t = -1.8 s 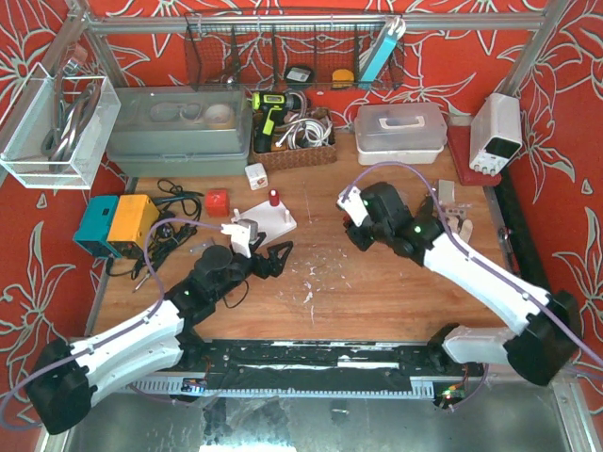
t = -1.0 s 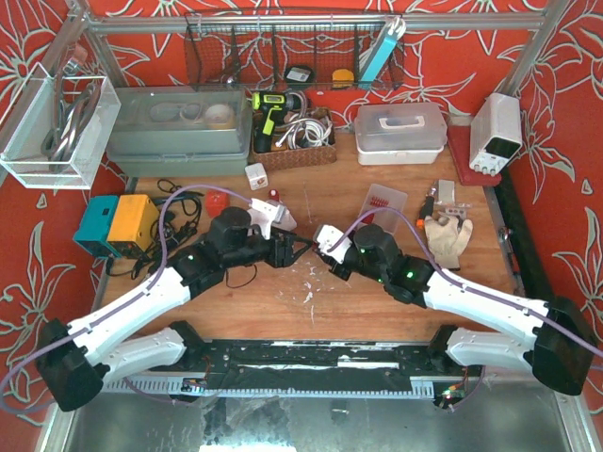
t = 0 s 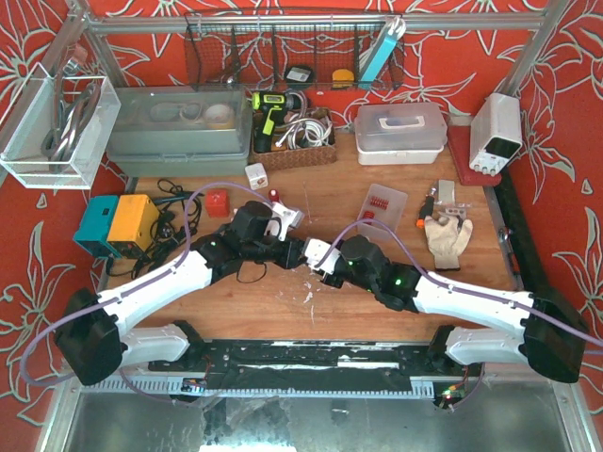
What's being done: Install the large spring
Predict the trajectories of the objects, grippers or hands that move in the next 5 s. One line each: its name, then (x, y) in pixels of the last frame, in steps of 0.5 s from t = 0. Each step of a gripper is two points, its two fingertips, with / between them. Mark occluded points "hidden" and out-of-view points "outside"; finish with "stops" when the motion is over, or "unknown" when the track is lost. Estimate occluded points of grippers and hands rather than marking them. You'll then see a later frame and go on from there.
red coil spring: (303, 254) (301, 251) (277, 215) hidden hidden hidden (236, 213) stops
robot's left gripper: (310, 250)/(317, 253) (306, 245)/(313, 248) (267, 210)/(277, 211) (241, 194)/(251, 195) (230, 203)/(240, 203) (228, 200)/(238, 200) (230, 206)/(240, 206) (226, 200)/(254, 199) (252, 199)/(279, 197) (293, 233)/(316, 247) (286, 231)/(310, 246)
robot's right gripper: (307, 257)/(312, 246) (308, 259)/(320, 235) (322, 240)/(354, 217) (339, 233)/(374, 217) (341, 235)/(376, 219) (341, 234)/(377, 218) (342, 233)/(378, 218) (343, 232)/(379, 218) (365, 223)/(402, 216) (374, 202)/(403, 194) (379, 196)/(390, 190)

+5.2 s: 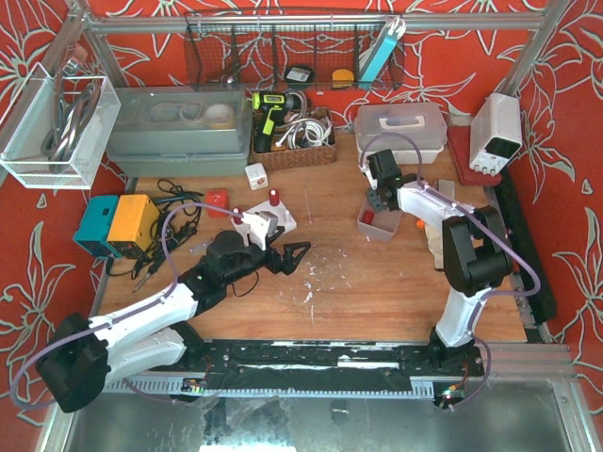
red coil spring: hidden hidden hidden hidden hidden (384, 195) (357, 206) (337, 221) (327, 227) (325, 226) (317, 222)
robot's left gripper: (284, 229)/(309, 244) (281, 227)/(307, 243) (281, 228)/(307, 244) (281, 227)/(306, 243) (280, 228)/(306, 243) (279, 229)/(307, 242) (292, 229)/(312, 234) (315, 211)/(330, 214) (322, 224)/(335, 224) (325, 224)/(331, 223) (315, 218)/(322, 218)
robot's right gripper: (379, 197)/(390, 190) (376, 205)/(387, 197) (378, 208)/(389, 201) (379, 209)/(389, 204) (383, 211)/(392, 207) (385, 209)/(396, 205) (357, 216)/(368, 211) (335, 231)/(345, 224) (328, 235)/(337, 227) (326, 236)/(335, 228) (319, 241)/(340, 221)

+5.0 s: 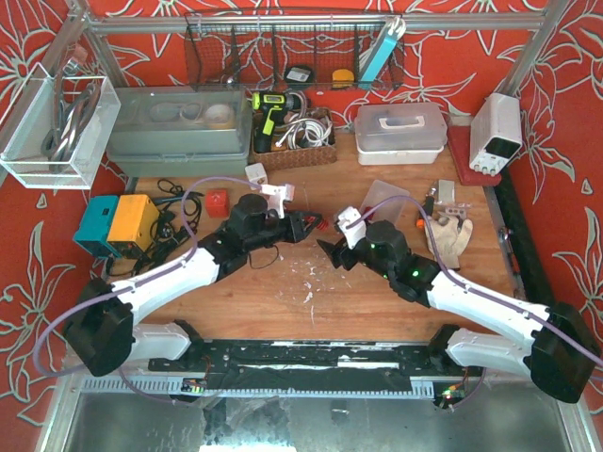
red coil spring: (317, 222) (293, 218) hidden hidden hidden hidden hidden hidden (284, 222) stops
robot's left gripper: (313, 217)/(320, 217) (282, 213)/(292, 215) (283, 199)/(293, 201) (284, 201)/(294, 203) (283, 199)/(293, 201) (282, 202)/(292, 203) (278, 213)/(288, 214) (279, 206)/(302, 210) (273, 221)/(303, 230) (267, 223)/(296, 234) (265, 221)/(294, 233)
robot's right gripper: (318, 241)/(341, 220) (333, 234)/(366, 215) (340, 229)/(374, 213) (340, 230)/(374, 214) (340, 231)/(373, 215) (339, 234)/(372, 218) (337, 233)/(370, 217) (339, 232)/(372, 216) (370, 197)/(402, 197) (374, 200)/(387, 203) (365, 209)/(378, 213)

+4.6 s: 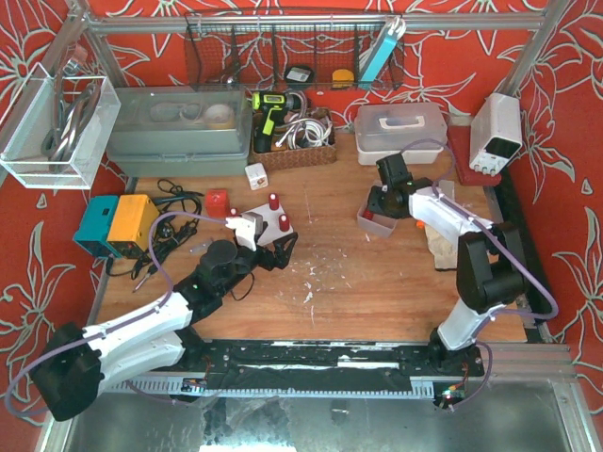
red coil spring: (368, 212) hidden (374, 218) (376, 218) hidden hidden (320, 245) (312, 248) (308, 250) (303, 249) (294, 239)
robot's left gripper: (267, 223)/(296, 234) (265, 221)/(294, 233) (264, 221)/(293, 232) (264, 221)/(293, 232) (263, 224)/(294, 234) (269, 223)/(296, 231) (293, 226)/(310, 234) (302, 243)/(318, 250) (307, 247)/(319, 253) (309, 248)/(316, 251) (279, 229)/(288, 231)
robot's right gripper: (373, 205)/(386, 208) (364, 212)/(376, 215) (367, 214)/(378, 216) (373, 214)/(383, 215) (374, 199)/(385, 199) (341, 221)/(350, 215) (309, 253)/(316, 243) (307, 253)/(314, 242) (305, 256)/(311, 245) (302, 259)/(311, 244) (301, 259)/(325, 229)

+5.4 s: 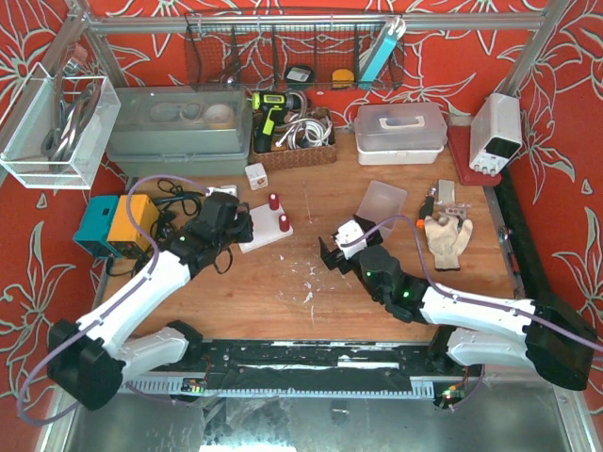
robot's left gripper: (238, 219)/(249, 218) (237, 212)/(248, 211) (237, 218)/(248, 218) (236, 227)/(246, 227) (238, 230)/(249, 230) (234, 221)/(257, 220) (212, 198)/(245, 195) (203, 217)/(240, 221) (199, 221)/(233, 225) (202, 218)/(235, 222) (204, 218)/(236, 222)
robot's right gripper: (320, 238)/(353, 217) (329, 232)/(364, 214) (331, 231)/(367, 214) (333, 231)/(368, 214) (334, 230)/(369, 213) (337, 229)/(373, 213) (380, 207)/(422, 202) (411, 200)/(451, 199) (429, 211)/(466, 213) (417, 222)/(452, 223) (417, 216)/(452, 218)

